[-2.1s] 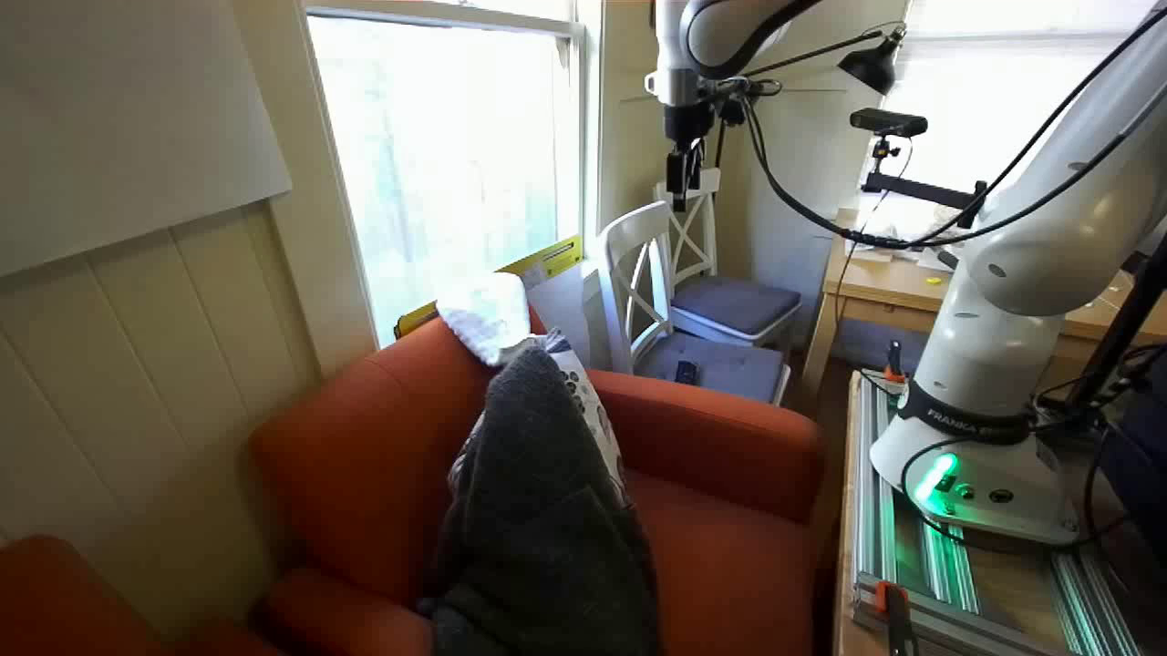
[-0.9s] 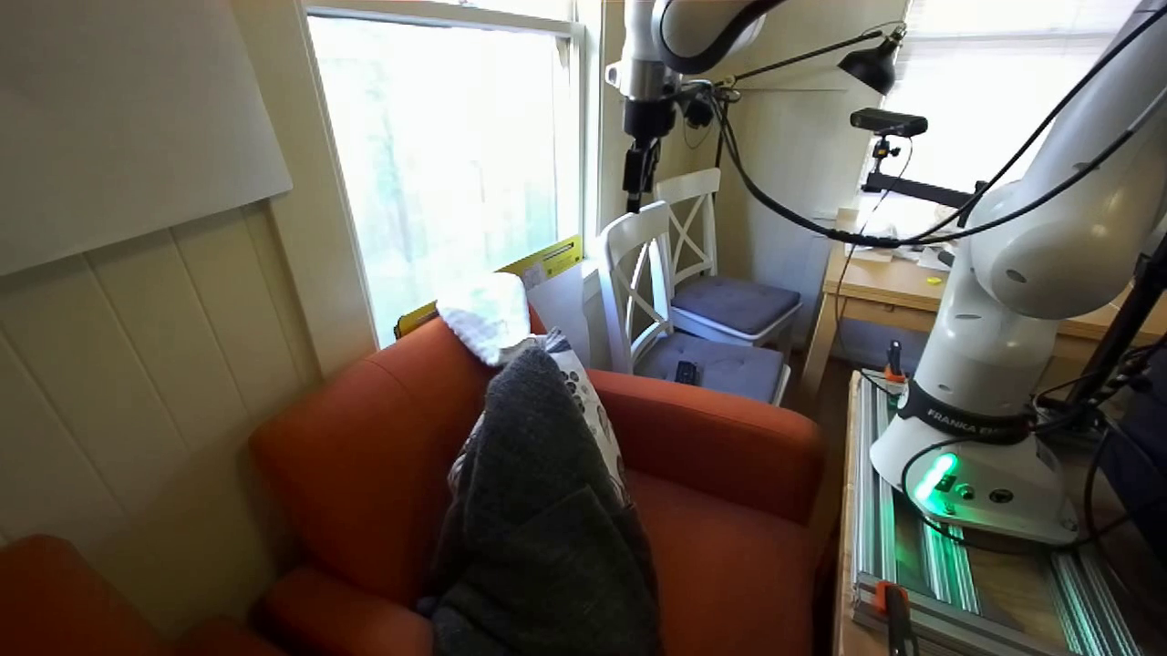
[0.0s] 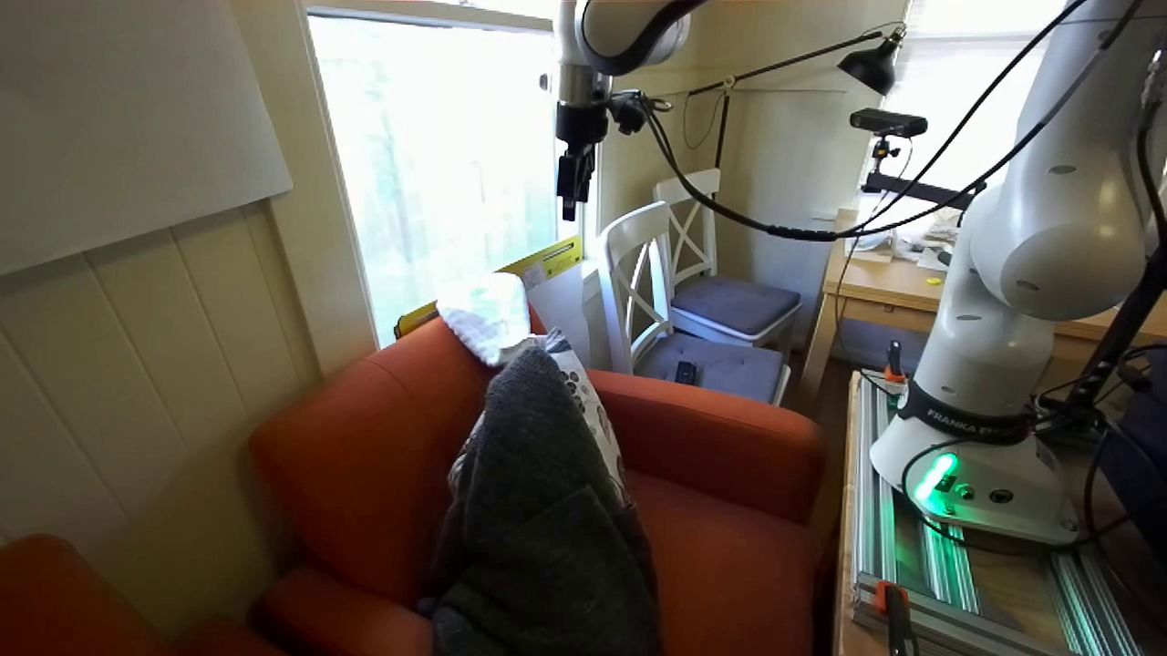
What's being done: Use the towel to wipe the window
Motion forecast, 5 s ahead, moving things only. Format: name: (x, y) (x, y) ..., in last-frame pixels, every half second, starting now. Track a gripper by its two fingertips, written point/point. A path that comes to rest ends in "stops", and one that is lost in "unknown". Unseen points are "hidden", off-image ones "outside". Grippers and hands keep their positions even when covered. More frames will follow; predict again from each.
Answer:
white towel: (489, 315) (489, 315) (489, 315) (489, 315) (489, 315) (489, 315) (489, 315) (489, 314) (488, 305) (467, 258) (440, 188)
gripper: (582, 200)/(569, 219) (581, 201)/(568, 219) (572, 203)/(560, 222) (524, 255)/(512, 279) (510, 289)/(500, 315) (500, 284)/(486, 309) (487, 290)/(475, 311) (478, 300)/(475, 309) (480, 279)/(477, 283) (465, 223)/(461, 225) (443, 123)/(438, 122)

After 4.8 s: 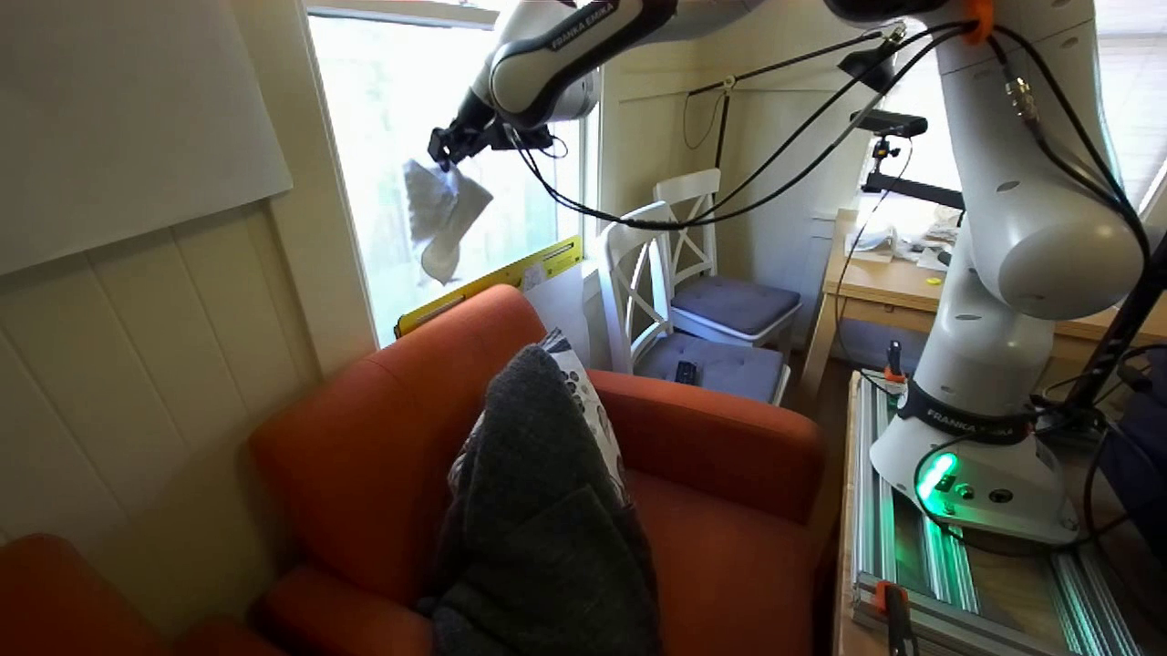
white towel: (441, 213) (439, 149) (436, 87) (434, 23) (405, 10) (384, 11) (383, 11) (406, 13) (405, 16) (357, 20) (430, 11)
gripper: (446, 168)/(441, 168) (448, 71)/(442, 69) (445, 59)/(439, 57) outside outside outside outside outside outside outside outside

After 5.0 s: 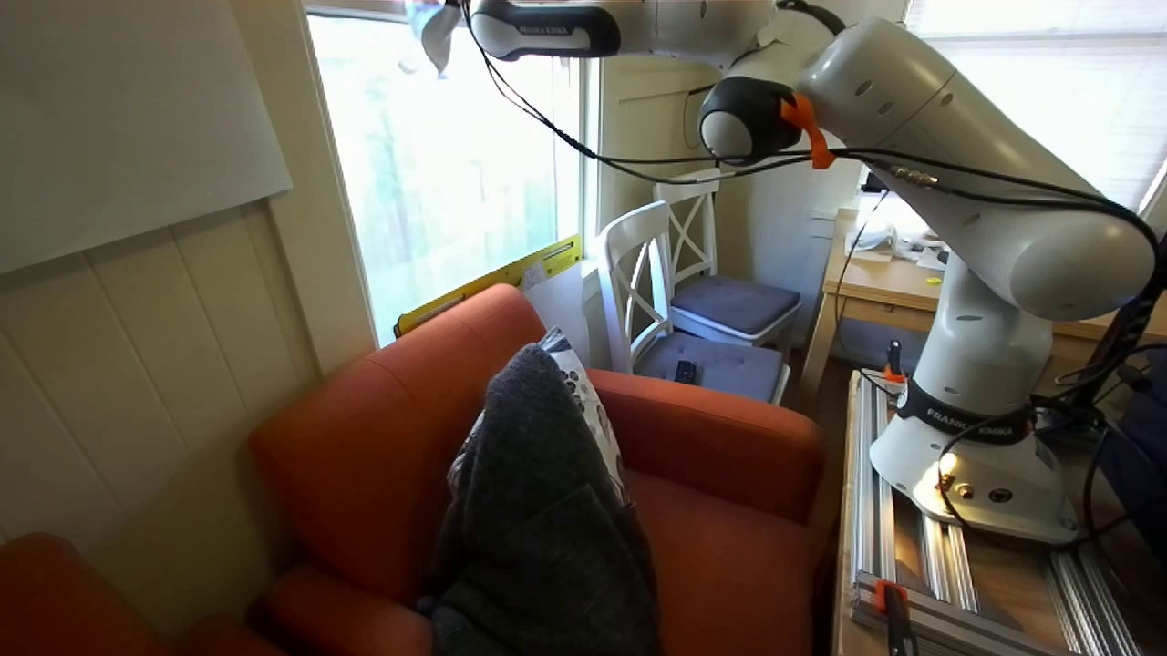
white towel: (430, 11) (427, 16) (383, 20) (402, 16) (449, 14) (432, 18) (419, 19) (417, 17) (416, 15) (428, 23) (441, 34)

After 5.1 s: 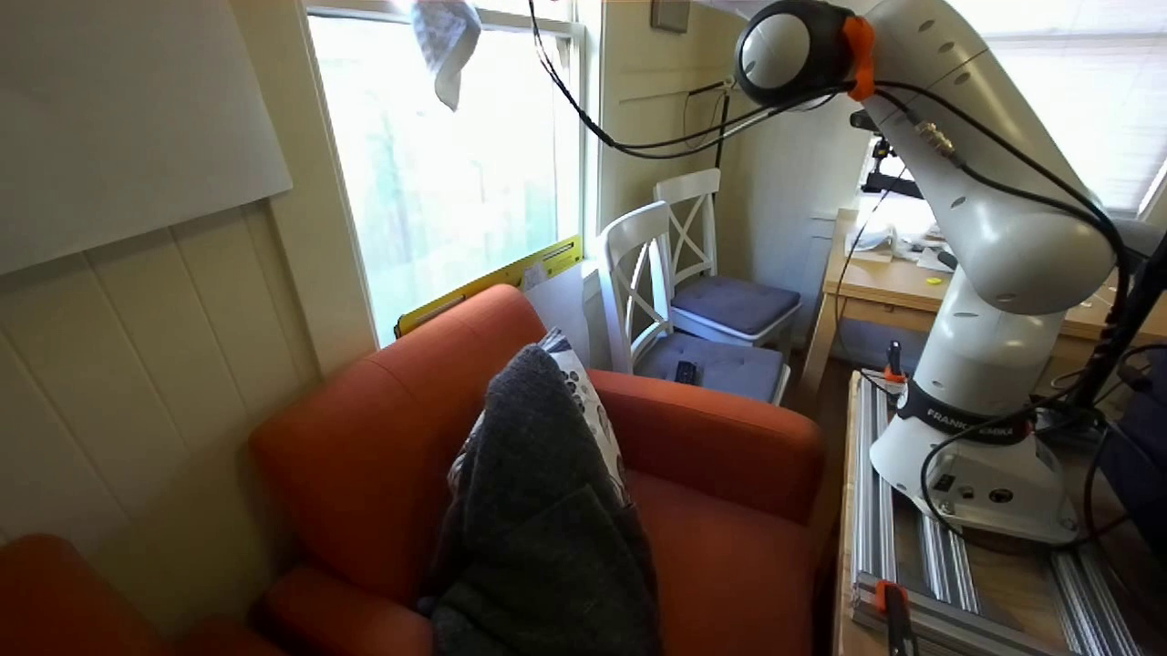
white towel: (445, 36) (467, 82) (489, 131) (502, 198) (505, 239) (505, 252) (491, 272) (479, 293) (481, 303) stops
gripper: outside (450, 24)/(446, 23) (473, 90)/(471, 90) (495, 157)/(493, 156) (503, 207)/(501, 206) (506, 210)/(503, 209) (482, 230)/(480, 229) (468, 256)/(465, 257) (473, 265)/(471, 267) (488, 245)/(479, 256) (508, 185)/(494, 198)

